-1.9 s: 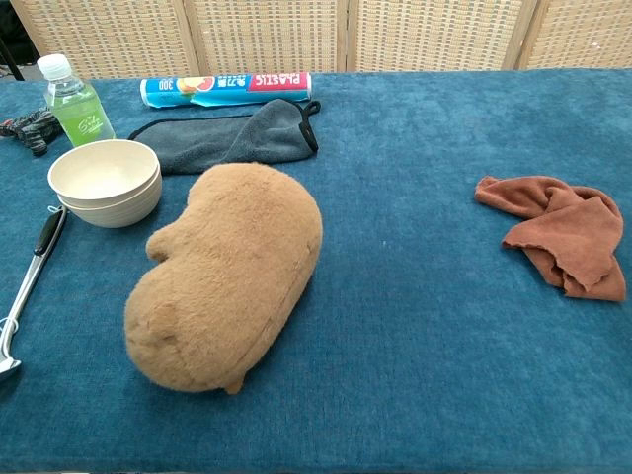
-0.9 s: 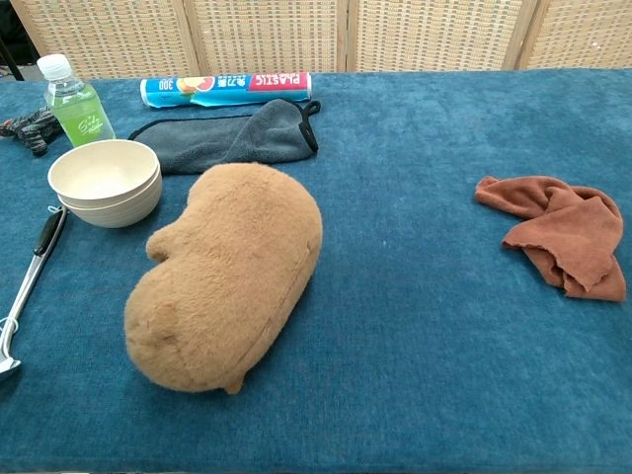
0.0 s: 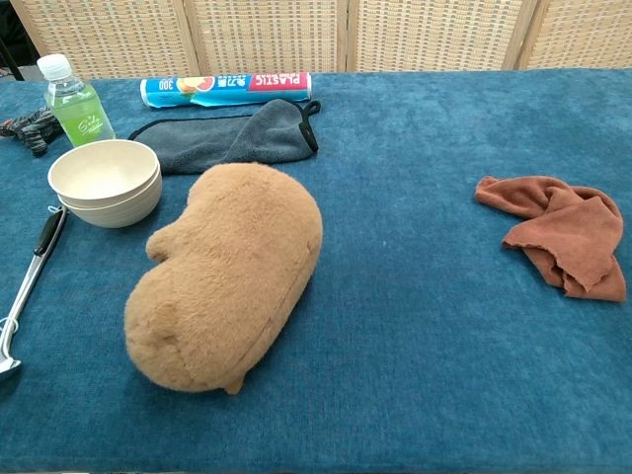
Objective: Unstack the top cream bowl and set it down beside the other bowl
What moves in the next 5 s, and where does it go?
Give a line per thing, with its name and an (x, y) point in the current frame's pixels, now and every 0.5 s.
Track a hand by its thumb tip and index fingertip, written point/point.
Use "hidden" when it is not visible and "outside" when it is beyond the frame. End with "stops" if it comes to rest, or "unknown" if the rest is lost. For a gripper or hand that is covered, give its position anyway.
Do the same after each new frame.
cream bowl: (105, 178) (105, 178) (105, 178) (105, 178) (105, 178) (105, 178) (105, 178) (105, 178) (106, 176) (108, 174) (109, 157)
five-fingered robot hand: outside (0, 156)/(14, 122) (53, 175)/(73, 143) (63, 197)/(84, 166) (61, 203)/(84, 172) (59, 204)/(81, 174) (62, 205)/(82, 175) (66, 204)/(85, 176) (70, 201)/(89, 175) (73, 197)/(91, 176) (73, 193)/(77, 184)

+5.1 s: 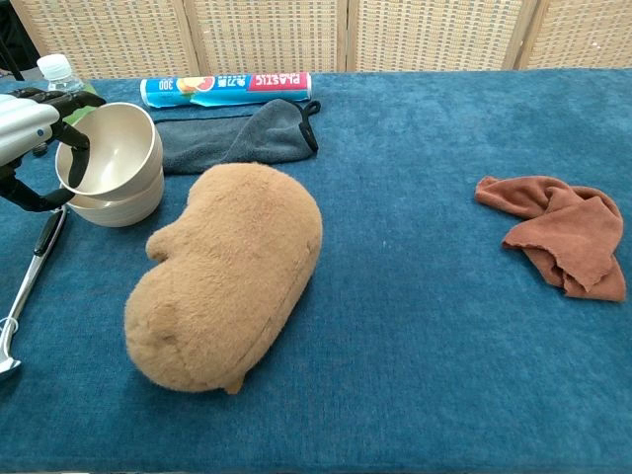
cream bowl: (110, 153) (114, 144) (126, 111) (175, 94) (222, 102) (247, 129) (245, 152) (234, 163) (234, 173) stops
five-fingered robot hand: (73, 193)/(73, 186) (77, 177)/(76, 169) (90, 144)/(89, 136) (140, 125)/(140, 118) (188, 134)/(189, 126) (213, 162)/(214, 151) (211, 182)/(213, 169) (202, 190)/(201, 178) (197, 181)/(212, 159) (158, 105)/(174, 70) outside

